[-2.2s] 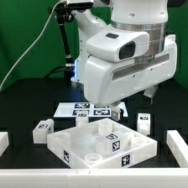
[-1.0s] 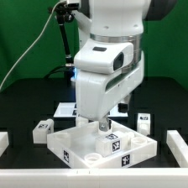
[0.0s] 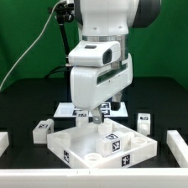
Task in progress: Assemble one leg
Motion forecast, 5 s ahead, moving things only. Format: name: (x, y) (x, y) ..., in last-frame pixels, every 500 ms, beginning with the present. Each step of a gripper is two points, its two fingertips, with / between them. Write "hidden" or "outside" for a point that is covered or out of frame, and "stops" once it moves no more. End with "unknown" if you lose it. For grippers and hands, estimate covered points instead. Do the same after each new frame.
white square tabletop: (101, 145) (101, 145) (101, 145) (100, 145) (93, 145) (92, 144) (96, 144) (108, 145) (125, 147) (137, 148) (137, 148)
white table leg: (113, 143) (113, 143) (113, 143) (111, 143) (104, 143) (105, 141) (110, 141) (119, 141) (132, 142) (142, 143) (144, 143)
gripper: (100, 122)/(114, 111) (101, 123)/(117, 113) (104, 133)/(121, 123) (106, 141)/(121, 130) (111, 136)/(114, 134) (107, 133)/(109, 131) (105, 130)/(106, 128) (109, 130)/(110, 129) (115, 133)/(115, 131) (124, 135)/(123, 134) (125, 134)/(123, 130)

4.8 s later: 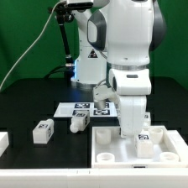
gripper: (124, 136)/(123, 134) (124, 121)/(121, 113) (97, 111)/(101, 103) (80, 111)/(95, 104) (30, 115)/(60, 111) (32, 115)/(64, 113) (18, 120)/(48, 120) (26, 120)/(55, 118) (31, 122)/(60, 120) (35, 123)/(62, 121) (30, 123)/(59, 122)

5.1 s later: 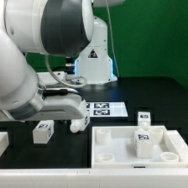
white table leg: (43, 131) (43, 131) (43, 131) (45, 130) (49, 122) (49, 101) (47, 105) (56, 105) (82, 104) (111, 104) (133, 105)
gripper: (30, 123)/(59, 122) (25, 123)/(53, 124) (25, 131)/(51, 132) (32, 135)/(56, 136) (40, 129)/(52, 129) (42, 104)/(55, 103) (38, 109)/(52, 109) (57, 101)/(71, 100) (66, 103)/(80, 103) (110, 103)/(126, 102) (110, 103)/(127, 102)

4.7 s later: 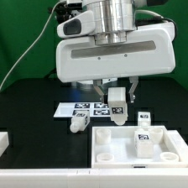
white table leg: (118, 105) (144, 105) (155, 111) (164, 116) (167, 121) (170, 126) (172, 132) (171, 135) stops
gripper: (109, 104)/(125, 102) (129, 99)/(147, 97) (134, 100)/(151, 99) (154, 108)/(171, 106) (159, 117)/(175, 116) (167, 120)/(183, 119) (165, 123)/(182, 122) (165, 130)/(181, 128) (164, 130)/(181, 129) (152, 116)/outside (155, 117)/outside

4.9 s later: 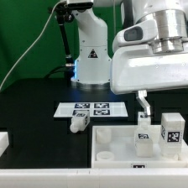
white table leg: (172, 136) (172, 136) (172, 136) (172, 136) (169, 136) (167, 136) (163, 137) stops
gripper: (155, 117)/outside (149, 116)/(186, 112) (148, 118)/(186, 116) (150, 125)/outside (160, 127)/(177, 126) (160, 127)/(177, 127) (157, 126)/(171, 128) (161, 125)/(169, 128) (156, 124)/(175, 130) (150, 125)/(182, 129) (143, 127)/(181, 126)

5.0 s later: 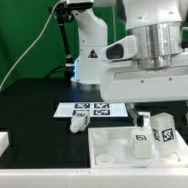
white table leg: (165, 136) (164, 137) (163, 137) (162, 137) (171, 137) (171, 137) stops
gripper: (143, 127)/(181, 126) (140, 128)/(178, 125) (150, 128)/(167, 126) (150, 127)/(169, 126) (167, 126)/(182, 127) (176, 127)/(185, 130) (166, 126)/outside (152, 129)/outside (156, 127)/outside (155, 129)/outside (165, 128)/(181, 128)

